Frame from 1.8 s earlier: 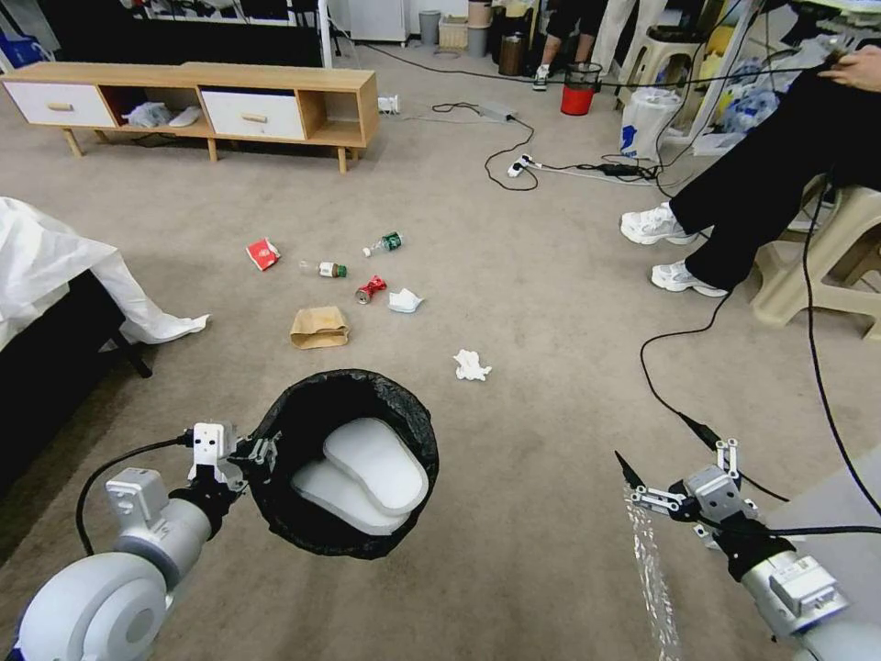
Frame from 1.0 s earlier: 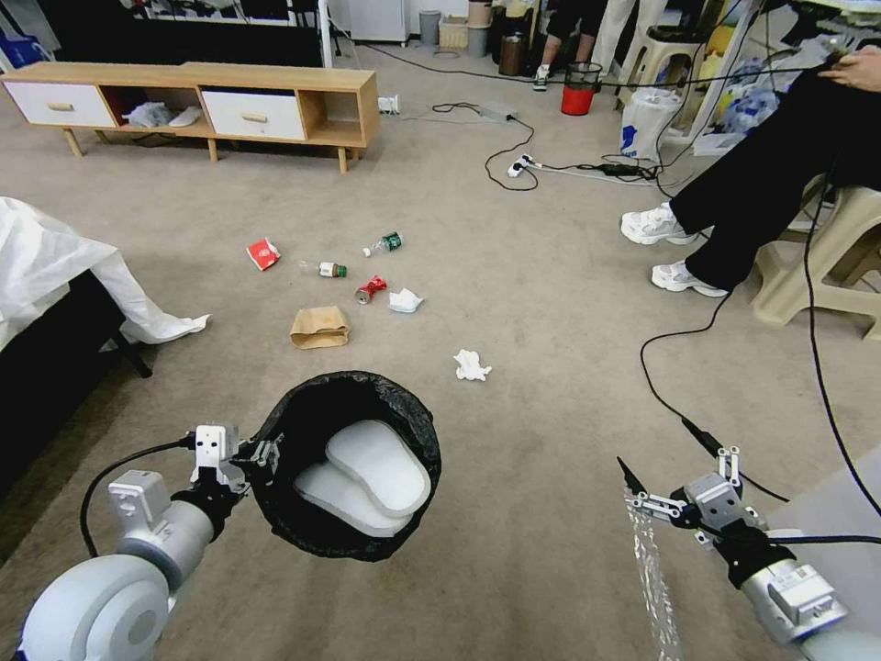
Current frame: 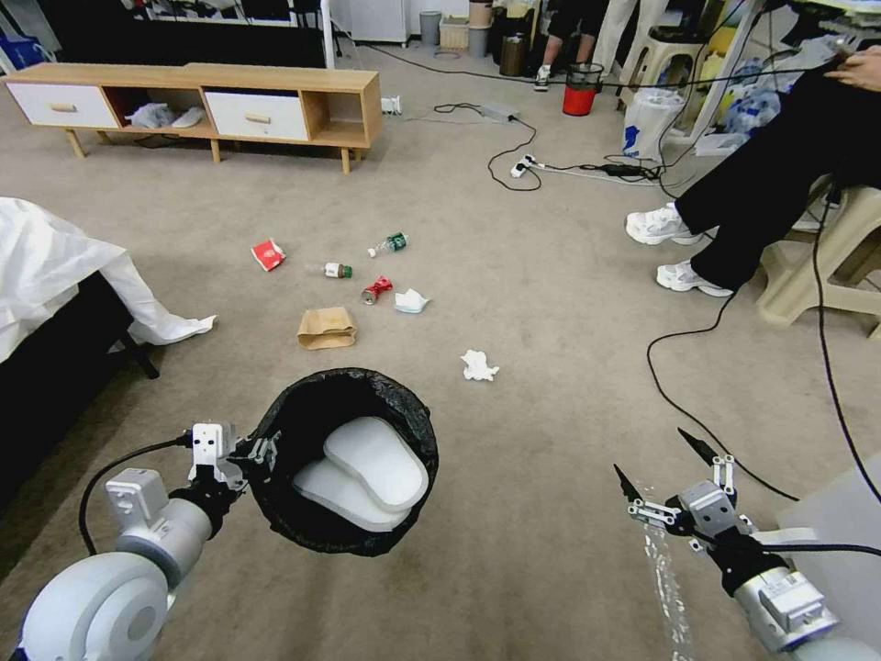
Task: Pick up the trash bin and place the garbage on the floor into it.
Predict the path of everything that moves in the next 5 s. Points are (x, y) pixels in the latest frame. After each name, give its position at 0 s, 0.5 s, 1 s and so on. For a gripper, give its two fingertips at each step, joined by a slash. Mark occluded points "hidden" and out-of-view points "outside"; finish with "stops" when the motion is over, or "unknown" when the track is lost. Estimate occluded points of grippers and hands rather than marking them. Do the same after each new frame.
crumpled white tissue: (479, 366) (509, 366) (552, 368) (546, 368) (546, 368) (550, 379) (553, 391) (556, 401) (561, 413) (565, 426) (569, 439)

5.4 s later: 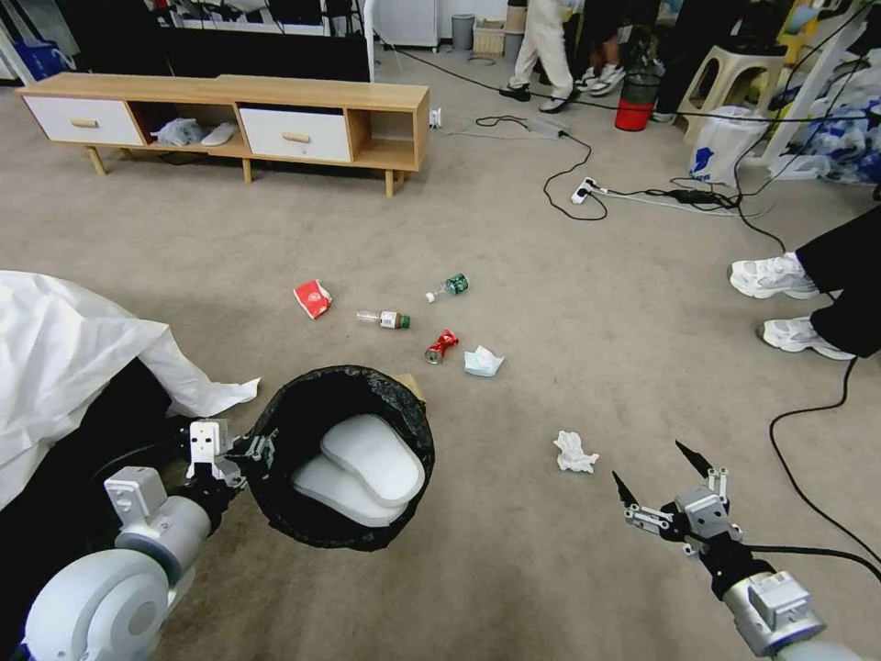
crumpled white tissue: (575, 453) (582, 476) (590, 506) (600, 545) (610, 582) (618, 607) (621, 617) stops
robot's left gripper: (278, 420)/(279, 420) (280, 420)/(280, 420) (279, 420)/(279, 420) (279, 419)/(280, 419) (280, 420)/(280, 420) (279, 421)/(280, 421) (278, 422)/(278, 422) (277, 429)/(278, 429) (272, 436)/(272, 436) (264, 431)/(264, 431) (263, 435)/(263, 435)
robot's right gripper: (681, 447)/(617, 476) (683, 448)/(618, 476) (682, 449)/(617, 476) (682, 451)/(617, 478) (682, 452)/(617, 479) (685, 475)/(621, 501) (695, 500)/(632, 521) (691, 529)/(629, 538) (694, 589)/(635, 606) (701, 623)/(642, 640) (650, 615)/(594, 626)

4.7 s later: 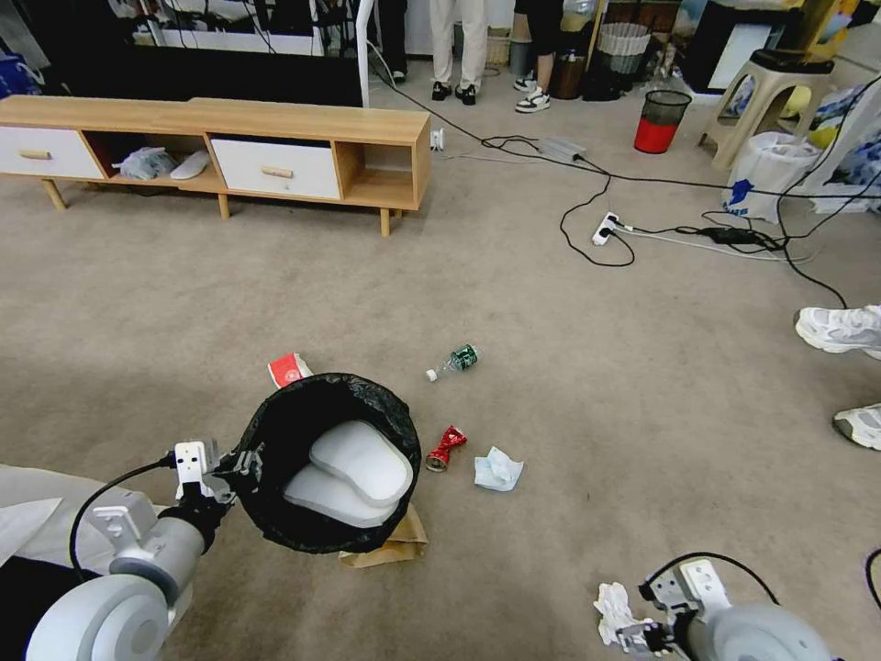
robot's right gripper: (678, 619)/(620, 632) (645, 616)/(589, 626) (640, 613)/(587, 622) (622, 612)/(571, 620) (632, 615)/(580, 621) (669, 621)/(615, 627) (663, 609)/(610, 614) (655, 611)/(602, 617) (645, 608)/(599, 614) (635, 608)/(601, 612) (624, 596)/(593, 600)

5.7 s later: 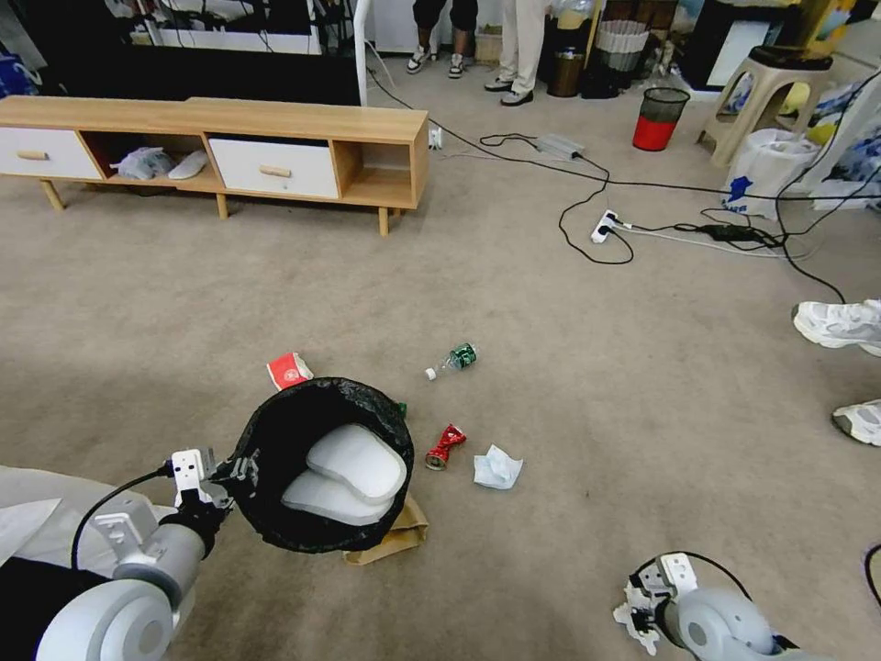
trash bin with black liner: (324, 465) (327, 469) (333, 475) (341, 488) (354, 505) (366, 505) (391, 508) (416, 514) (432, 510) (440, 497) (438, 496)
crumpled white tissue: (639, 617) (657, 596) (657, 525) (619, 420) (573, 343) (529, 353) (501, 383) (468, 376) (447, 411) (444, 431) (433, 440)
robot's left gripper: (258, 442)/(259, 442) (263, 441)/(263, 441) (270, 446)/(270, 446) (278, 461)/(278, 461) (294, 469)/(294, 469) (305, 467)/(305, 467) (328, 466)/(328, 466) (355, 468)/(356, 468) (374, 467)/(374, 467) (380, 458)/(380, 458) (380, 454)/(380, 454)
robot's right gripper: (638, 614)/(638, 614) (657, 601)/(656, 601) (655, 526)/(655, 526) (622, 411)/(621, 412) (571, 341)/(571, 342) (527, 353)/(527, 353) (502, 383)/(502, 383) (461, 375)/(461, 375) (446, 419)/(446, 419) (446, 432)/(446, 432) (440, 440)/(440, 441)

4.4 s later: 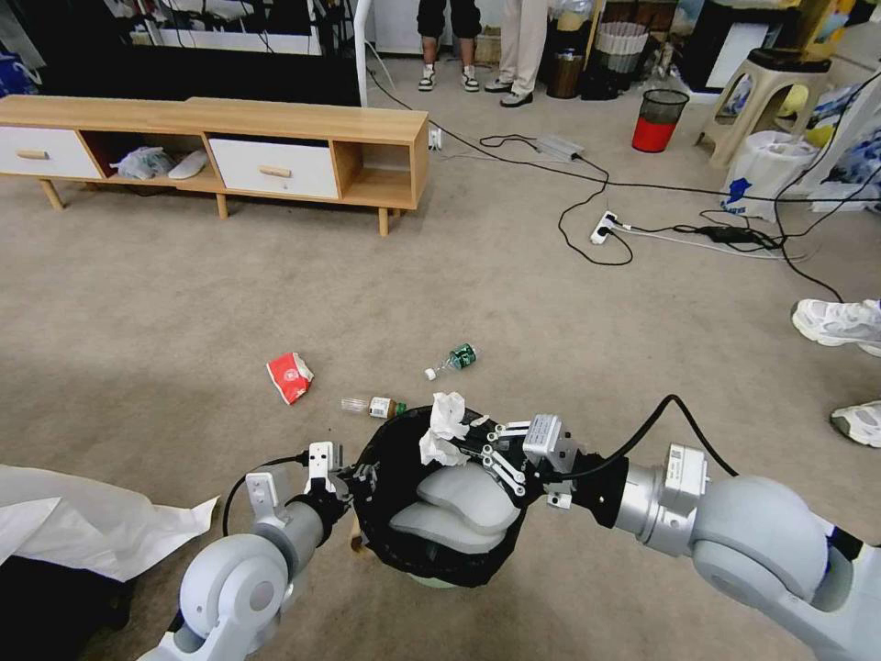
trash bin with black liner: (440, 497) (439, 496) (435, 495) (431, 495) (429, 495) (429, 498) (427, 499) (425, 497) (416, 494) (395, 493) (372, 476)
crumpled white tissue: (445, 430) (437, 438) (421, 448) (419, 456) (435, 456) (434, 452) (423, 460) (419, 466) (409, 464) (388, 464) (363, 448)
robot's left gripper: (380, 458)/(380, 458) (380, 454)/(381, 454) (375, 455)/(375, 455) (373, 454)/(373, 454) (369, 456)/(369, 456) (368, 460)/(368, 460) (366, 459)/(366, 459) (361, 459)/(361, 459) (362, 459)/(362, 459) (334, 461)/(334, 461) (304, 445)/(304, 445)
robot's right gripper: (446, 430)/(446, 431) (442, 437)/(442, 438) (419, 448)/(419, 448) (424, 448)/(411, 472) (442, 440)/(413, 495) (441, 434)/(407, 493) (417, 426)/(382, 488) (424, 446)/(388, 506) (430, 425)/(392, 484) (535, 333)/(488, 385) (610, 285)/(551, 323)

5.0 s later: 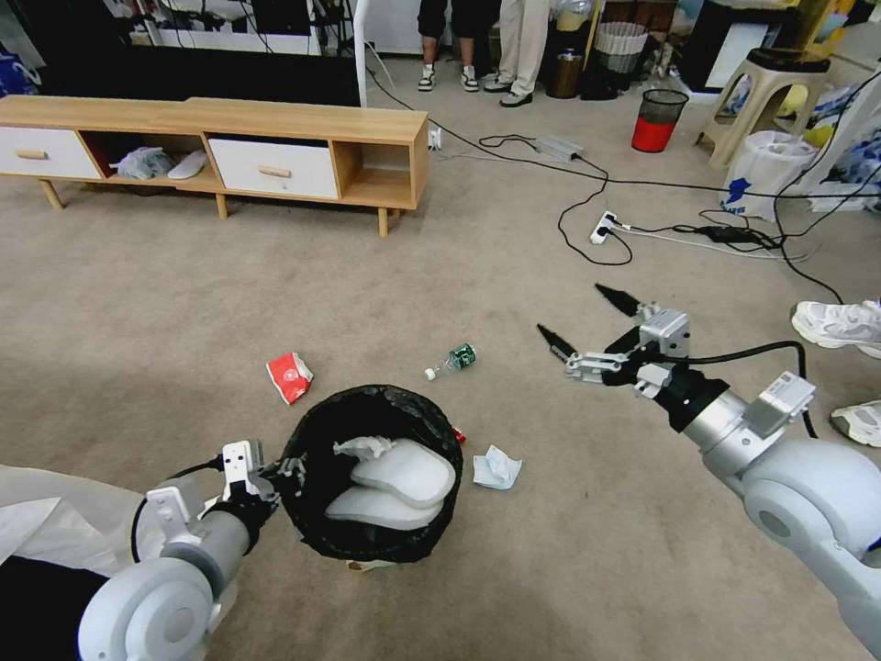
trash bin with black liner: (372, 476) (358, 459) (355, 458) (358, 461) (361, 464) (362, 465) (365, 465) (366, 460) stops
crumpled white tissue: (363, 448) (351, 430) (347, 429) (350, 431) (353, 432) (355, 433) (358, 433) (358, 427) stops
robot's left gripper: (304, 445)/(304, 445) (289, 433)/(290, 433) (284, 430)/(284, 430) (289, 435)/(289, 435) (290, 434)/(290, 434) (290, 435)/(290, 435) (295, 434)/(295, 434) (297, 428)/(297, 428) stops
robot's right gripper: (610, 285)/(551, 323) (633, 307)/(570, 340) (637, 325)/(572, 357) (659, 331)/(589, 367) (677, 349)/(604, 386) (681, 358)/(606, 393) (677, 364)/(603, 398) (674, 368)/(601, 402) (672, 369)/(599, 402) (667, 373)/(595, 406) (657, 375)/(588, 408)

